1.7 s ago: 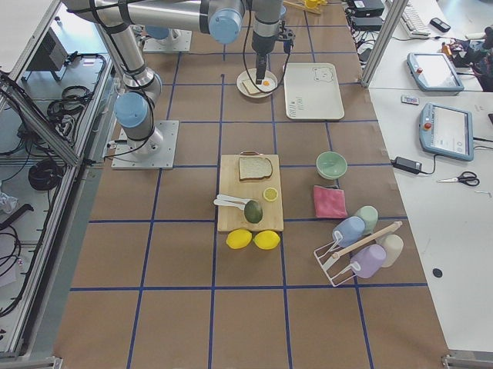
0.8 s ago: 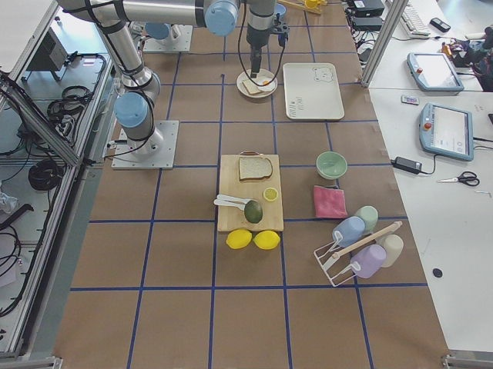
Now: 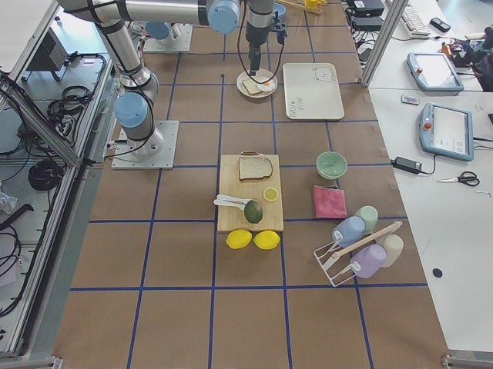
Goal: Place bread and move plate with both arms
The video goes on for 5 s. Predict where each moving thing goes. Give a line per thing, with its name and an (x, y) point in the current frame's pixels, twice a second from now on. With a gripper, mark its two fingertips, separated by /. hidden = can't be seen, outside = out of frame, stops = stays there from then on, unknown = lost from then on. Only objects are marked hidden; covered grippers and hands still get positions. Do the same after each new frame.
robot's right gripper: (251, 59)/(252, 75) (252, 59)/(253, 75) (252, 60)/(253, 76) (257, 68)/(256, 85) (264, 99)/(257, 115) (269, 125)/(260, 140) (269, 143)/(262, 154) (269, 151)/(262, 161) (267, 158)/(261, 166) (266, 160)/(260, 167) (262, 163)/(261, 164)

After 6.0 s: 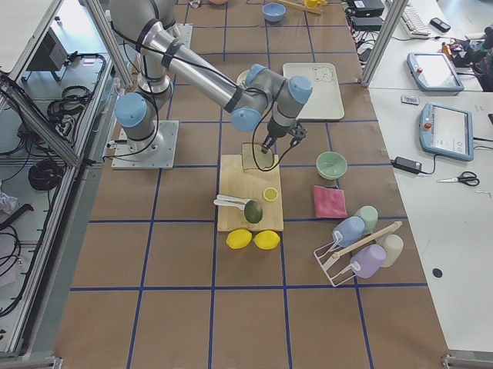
slice of bread: (257, 157) (266, 120) (264, 101) (262, 84) (261, 74) (261, 76) (262, 78) stops
robot's left gripper: outside outside outside outside outside outside outside outside outside outside outside/(267, 5)
robot's right gripper: (266, 147)/(265, 149) (272, 117)/(271, 118) (272, 80)/(271, 82) (267, 68)/(266, 69) (265, 66)/(264, 67) (261, 71)/(260, 72) (267, 71)/(267, 72) (272, 66)/(269, 73) (275, 60)/(269, 71) (281, 57)/(276, 69) (284, 59)/(283, 74)

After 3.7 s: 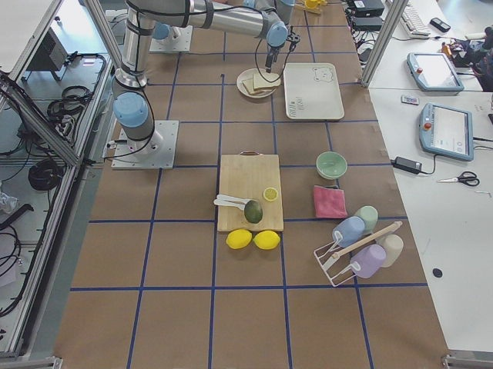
robot's left gripper: outside outside outside (263, 8)/(264, 16) (259, 30)/(261, 38) (256, 48)/(259, 54) (253, 59)/(256, 66) (251, 64)/(254, 70) (250, 70)/(252, 73) (252, 72)/(252, 73) (260, 68)/(260, 68)
robot's right gripper: (273, 64)/(268, 72) (278, 57)/(272, 69) (282, 58)/(280, 71) (283, 59)/(283, 74) (280, 53)/(280, 68) (273, 53)/(273, 69) (266, 53)/(265, 69) stops

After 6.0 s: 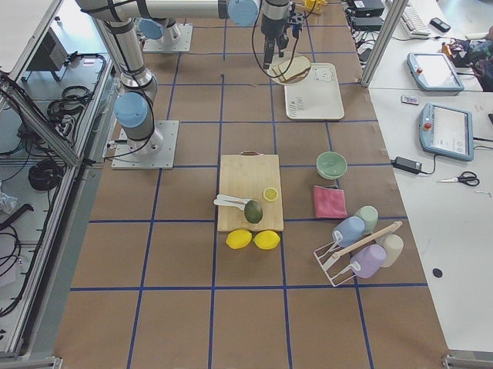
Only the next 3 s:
slice of bread: (295, 67) (316, 75) (318, 80) (318, 85) stops
white plate with toast and fried egg: (289, 69) (310, 77) (313, 82) (313, 86) stops
robot's left gripper: (284, 57)/(284, 57) (303, 65)/(303, 65) (305, 73)/(306, 73) (305, 73)/(306, 74) (304, 54)/(308, 58) (292, 19)/(294, 27) outside/(269, 1)

